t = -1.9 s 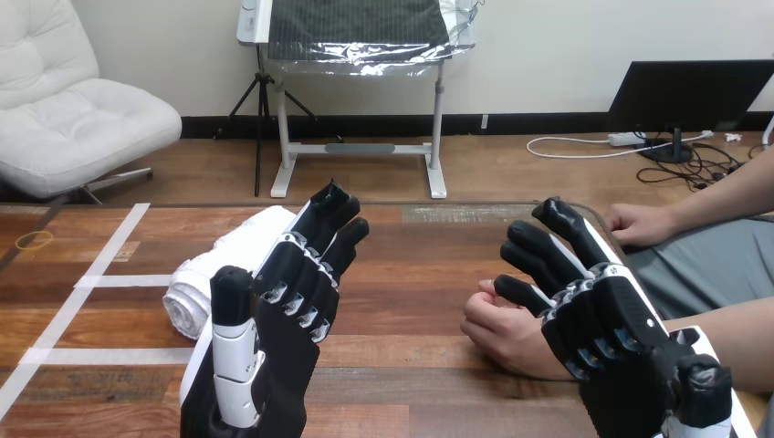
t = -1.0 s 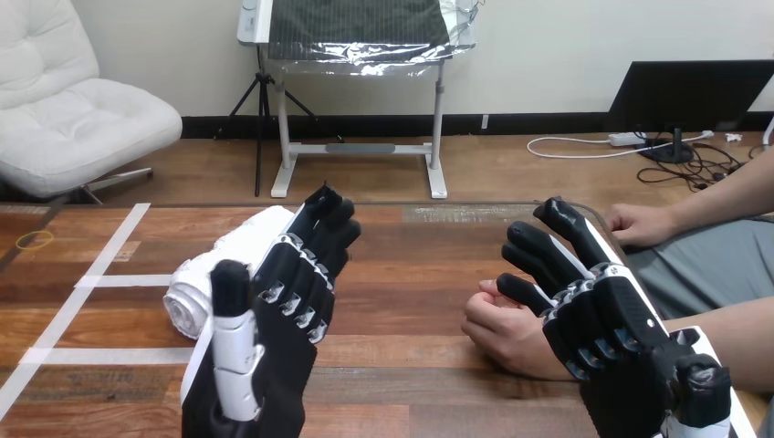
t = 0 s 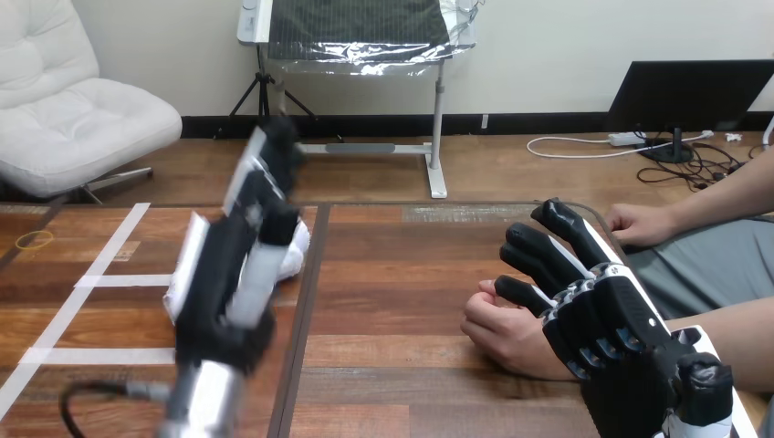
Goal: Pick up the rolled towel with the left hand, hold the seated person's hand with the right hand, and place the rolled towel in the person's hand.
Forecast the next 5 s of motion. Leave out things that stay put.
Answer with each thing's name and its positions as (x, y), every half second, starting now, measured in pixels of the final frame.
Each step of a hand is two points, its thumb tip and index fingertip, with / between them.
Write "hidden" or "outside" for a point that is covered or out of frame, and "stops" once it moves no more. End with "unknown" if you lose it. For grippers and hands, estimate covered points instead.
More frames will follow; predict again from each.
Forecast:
left robot hand: (287, 212)/(279, 120) (308, 183)/(246, 77) (327, 162)/(222, 45) (338, 176)/(240, 60) (344, 188)/(253, 75) (336, 197)/(250, 94) (328, 206)/(247, 114) (315, 212)/(236, 123) (300, 216)/(222, 132) (283, 218)/(204, 144) (285, 206)/(201, 137)
right robot hand: (704, 370)/(537, 208) (704, 370)/(537, 208) (704, 370)/(537, 209) (702, 369)/(535, 212) (701, 368)/(534, 214) (700, 368)/(533, 214) (698, 368)/(531, 214) (695, 368)/(530, 216) (693, 368)/(528, 218) stops

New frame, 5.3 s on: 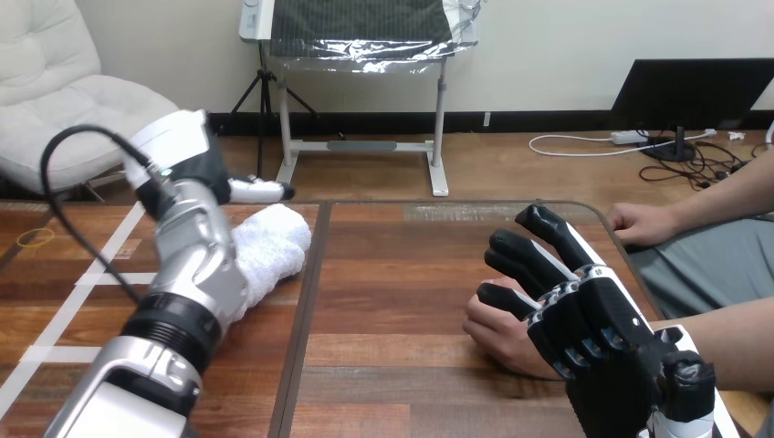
left robot hand: (293, 192)/(206, 126) (304, 202)/(217, 136) (316, 212)/(229, 145) (325, 218)/(238, 153) (323, 232)/(239, 169) (314, 257)/(235, 196) (296, 285)/(224, 226) (289, 296)/(222, 237) (290, 299)/(223, 239) (289, 305)/(227, 242) (286, 310)/(233, 246)
right robot hand: (689, 368)/(521, 214) (693, 367)/(522, 214) (696, 367)/(523, 214) (698, 367)/(524, 214) (700, 367)/(524, 215) (706, 369)/(524, 216) (716, 375)/(524, 217) (725, 381)/(525, 219) (731, 384)/(528, 221) (736, 388)/(529, 224) (742, 390)/(533, 222)

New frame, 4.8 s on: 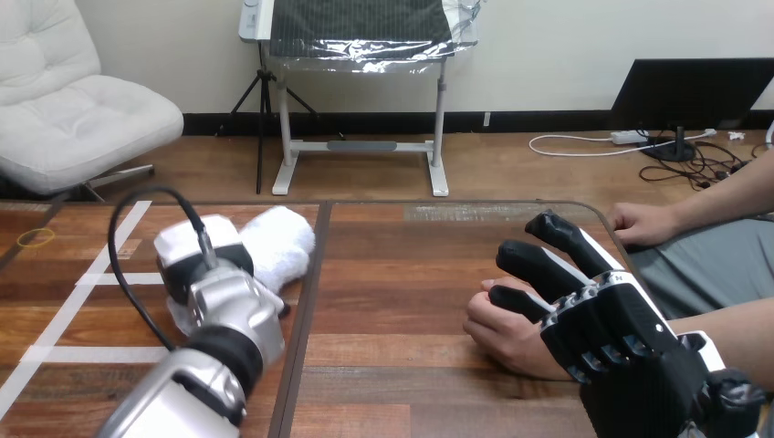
rolled white towel: (243, 272) (255, 276) (261, 277) (265, 277) (269, 276) (274, 276) (284, 280) (288, 287) (291, 294) (299, 302) (308, 294)
left robot hand: (288, 310)/(230, 246) (283, 310)/(237, 246) (284, 308)/(241, 246) (290, 305)/(244, 246) (296, 302)/(248, 246) (301, 298)/(252, 246) (311, 297)/(257, 251) (317, 304)/(258, 260) (323, 313)/(258, 269) (331, 322)/(265, 275) (343, 317)/(271, 265)
right robot hand: (739, 390)/(531, 224) (747, 390)/(535, 220) (751, 391)/(538, 218) (753, 391)/(540, 218) (754, 390)/(542, 218) (754, 390)/(544, 218) (726, 392)/(540, 221) (677, 387)/(540, 238) (626, 381)/(541, 256) (606, 371)/(543, 253) (594, 348)/(545, 237)

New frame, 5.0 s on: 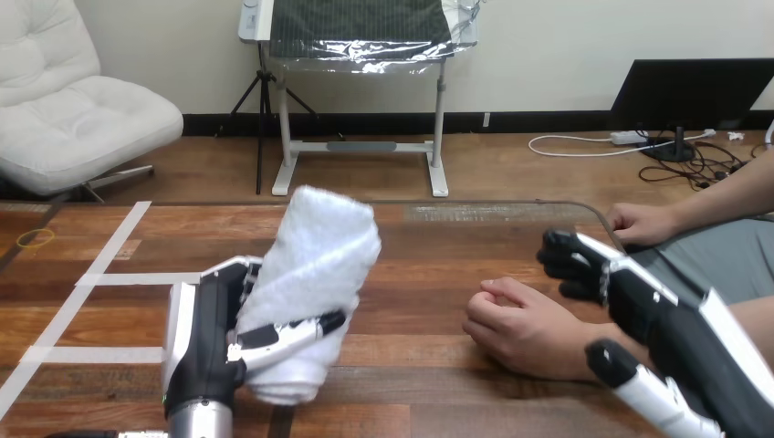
rolled white towel: (308, 294) (317, 246) (318, 169) (310, 156) (302, 142) (306, 140) (297, 138) (293, 138) (291, 138) (292, 138) (285, 139)
left robot hand: (343, 317)/(271, 265) (358, 276)/(273, 221) (366, 219)/(260, 149) (361, 205)/(250, 133) (357, 191)/(239, 118) (360, 189)/(243, 114) (351, 188)/(233, 114) (349, 188)/(230, 114) (348, 188)/(229, 114) (348, 188)/(228, 114) (341, 188)/(221, 115)
right robot hand: (594, 348)/(545, 237) (585, 328)/(549, 209) (588, 293)/(565, 156) (581, 302)/(565, 167) (573, 310)/(566, 177) (571, 329)/(566, 197) (569, 350)/(562, 224) (569, 371)/(558, 254) (570, 392)/(555, 283) stops

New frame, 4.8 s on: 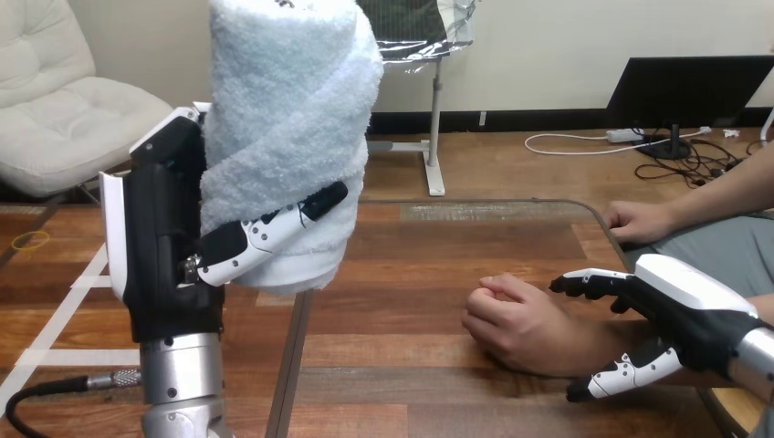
rolled white towel: (289, 139) (278, 139) (277, 140) (276, 140) (272, 142) (270, 142) (264, 140) (259, 139) (255, 138) (252, 137) (248, 137)
left robot hand: (345, 188)/(225, 115) (335, 188)/(215, 116) (334, 189)/(214, 116) (333, 190)/(213, 116) (329, 190)/(209, 117) (328, 190)/(208, 117) (323, 188)/(203, 117) (319, 187)/(198, 116) (315, 186)/(194, 116) stops
right robot hand: (570, 392)/(553, 286) (572, 391)/(559, 288) (577, 386)/(570, 286) (582, 382)/(581, 285) (585, 376)/(589, 283) (593, 381)/(595, 290) (607, 397)/(600, 308) (619, 408)/(603, 320) (625, 409)/(603, 322) (625, 408)/(601, 321) (622, 402)/(599, 321)
human hand on the left: (481, 281)/(484, 295) (485, 279)/(486, 294) (490, 277)/(491, 291) (495, 274)/(495, 289) (496, 273)/(496, 288) (493, 276)/(495, 290) (493, 277)/(495, 292) (493, 278)/(494, 293) (491, 279)/(493, 295) stops

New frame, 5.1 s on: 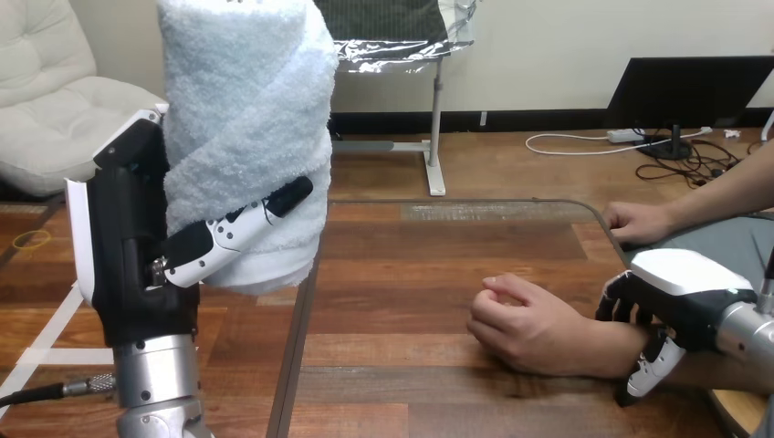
rolled white towel: (248, 137) (248, 137) (248, 137) (247, 137) (249, 142) (264, 163) (280, 183) (308, 204) (334, 217) (348, 220) (361, 213)
left robot hand: (310, 184)/(189, 116) (310, 184)/(189, 116) (310, 184)/(189, 116) (310, 184)/(188, 116) (310, 187)/(191, 122) (320, 205)/(211, 143) (329, 223)/(231, 164) (353, 240)/(265, 182) (373, 250)/(295, 196) (385, 250)/(312, 199) (397, 243)/(324, 193)
right robot hand: (620, 401)/(599, 322) (617, 394)/(602, 323) (612, 390)/(605, 323) (610, 390)/(606, 323) (610, 390)/(608, 322) (610, 385)/(610, 319) (611, 380)/(612, 315) (609, 358)/(611, 294) (603, 330)/(609, 262) (598, 312)/(605, 240) (595, 303)/(603, 229)
human hand on the left: (485, 282)/(487, 298) (483, 283)/(485, 299) (481, 284)/(485, 299) (482, 285)/(486, 300) (483, 284)/(486, 300) (481, 284)/(484, 301) (479, 283)/(482, 301) (476, 256)/(460, 280) (475, 213)/(433, 247) (471, 184)/(429, 227) (467, 173)/(428, 213)

